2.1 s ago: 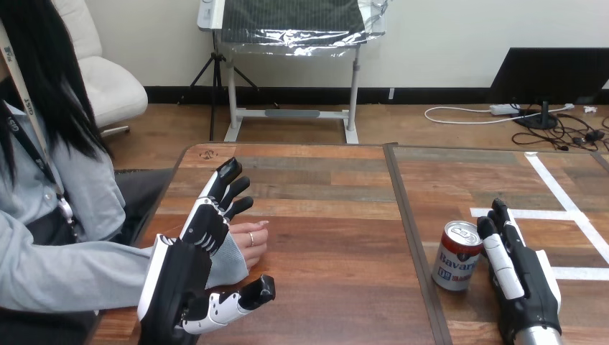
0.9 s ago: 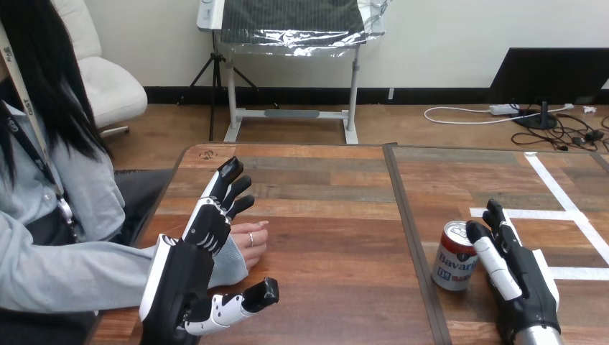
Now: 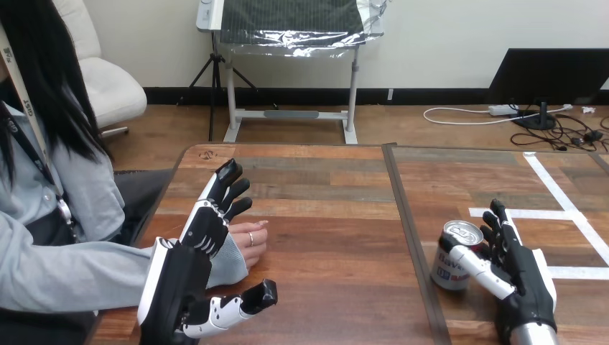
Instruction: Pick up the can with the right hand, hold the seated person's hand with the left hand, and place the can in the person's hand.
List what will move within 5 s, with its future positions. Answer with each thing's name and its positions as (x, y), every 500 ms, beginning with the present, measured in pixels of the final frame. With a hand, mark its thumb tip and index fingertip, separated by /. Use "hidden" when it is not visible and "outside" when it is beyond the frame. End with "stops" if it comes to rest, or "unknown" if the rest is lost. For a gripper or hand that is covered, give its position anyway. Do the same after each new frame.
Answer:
left robot hand: (274, 288)/(234, 161) (275, 288)/(234, 161) (275, 288)/(234, 161) (276, 289)/(234, 161) (277, 290)/(235, 162) (277, 290)/(237, 162) (275, 288)/(236, 162) (276, 288)/(236, 162) (281, 289)/(239, 162) (293, 291)/(247, 165) (311, 297)/(261, 174)
right robot hand: (442, 238)/(495, 201) (437, 243)/(489, 202) (432, 247)/(483, 204) (428, 250)/(477, 206) (429, 245)/(471, 210) (431, 241)/(467, 214) (433, 240)/(471, 219) (432, 239)/(471, 219) (431, 238)/(470, 219) (428, 240)/(467, 220) (424, 241)/(463, 220)

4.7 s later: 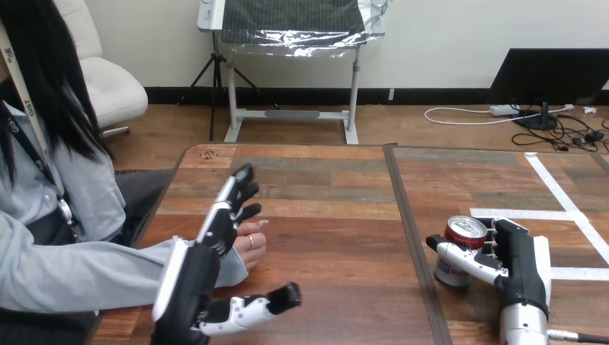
red and silver drink can: (460, 252) (454, 252) (441, 251) (438, 247) (438, 247) (437, 248) (433, 247) (430, 246) (428, 243) (426, 237) (425, 233)
left robot hand: (298, 292)/(250, 166) (320, 301)/(267, 180) (302, 298)/(252, 180) (273, 282)/(224, 167) (252, 270)/(207, 157) (241, 249)/(201, 138) (237, 233)/(213, 128) (237, 241)/(230, 150) (235, 263)/(236, 183) (228, 277)/(235, 203) (223, 289)/(234, 218)
right robot hand: (427, 240)/(466, 220) (422, 242)/(461, 219) (406, 244)/(444, 214) (402, 241)/(433, 211) (402, 242)/(431, 211) (401, 244)/(429, 212) (398, 245)/(423, 211) (395, 245)/(419, 210) (392, 243)/(416, 207) (391, 237)/(415, 201) (390, 233)/(413, 197)
human hand: (267, 222)/(265, 236) (267, 223)/(265, 237) (267, 225)/(265, 238) (269, 227)/(266, 240) (271, 230)/(267, 243) (275, 230)/(270, 243) (279, 232)/(272, 244) (281, 233)/(273, 244) (283, 233)/(274, 244) stops

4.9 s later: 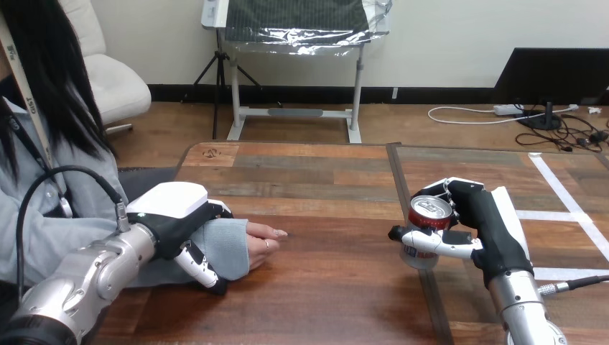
red and silver drink can: (425, 233) (423, 234) (421, 233) (420, 230) (420, 230) (418, 229) (415, 228) (409, 228) (403, 229) (395, 231) (384, 233)
left robot hand: (223, 289)/(233, 218) (223, 288)/(236, 218) (223, 287)/(237, 218) (220, 286)/(239, 216) (220, 286)/(237, 216) (222, 287)/(237, 218) (224, 289)/(238, 221) (227, 292)/(242, 228) (231, 296)/(246, 233) (234, 301)/(251, 237) (239, 302)/(257, 237)
right robot hand: (390, 233)/(414, 196) (388, 235)/(411, 198) (385, 235)/(408, 198) (384, 232)/(406, 194) (383, 232)/(405, 194) (382, 231)/(404, 193) (380, 231)/(401, 193) (375, 232)/(394, 193) (368, 234)/(386, 195) (361, 237)/(378, 197) (351, 238)/(367, 199)
human hand: (286, 233)/(278, 245) (290, 236)/(281, 247) (294, 237)/(285, 249) (296, 237)/(287, 249) (298, 238)/(290, 250) (298, 240)/(291, 252) (299, 242)/(292, 254) (302, 246)/(295, 258) (305, 250)/(298, 262) (309, 249)/(311, 269) (314, 242)/(333, 278)

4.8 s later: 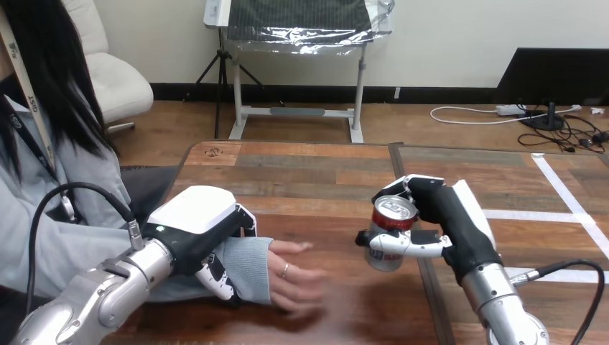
red and silver drink can: (390, 233) (375, 233) (360, 232) (349, 228) (339, 224) (332, 221) (334, 221) (337, 221) (337, 218) (337, 215) (336, 212)
left robot hand: (236, 303)/(254, 238) (243, 299)/(260, 234) (249, 295)/(266, 230) (253, 292)/(271, 226) (257, 289)/(275, 222) (261, 287)/(278, 218) (265, 286)/(281, 217) (268, 286)/(284, 215) (270, 284)/(285, 213) (274, 280)/(290, 205) (282, 275)/(299, 189)
right robot hand: (357, 238)/(373, 199) (342, 239)/(358, 198) (327, 239)/(343, 197) (316, 238)/(331, 195) (305, 236)/(319, 192) (296, 235)/(310, 189) (298, 235)/(312, 189) (300, 234)/(315, 188) (301, 231)/(316, 186) (300, 233)/(313, 178) (297, 241)/(306, 162)
human hand: (312, 246)/(328, 275) (316, 235)/(341, 282) (320, 225)/(353, 288) (319, 223)/(353, 276) (319, 222)/(353, 263) (319, 220)/(353, 254) (321, 219)/(355, 255) (324, 218)/(357, 255) (324, 216)/(357, 252) (323, 213)/(358, 247) (321, 209)/(358, 236)

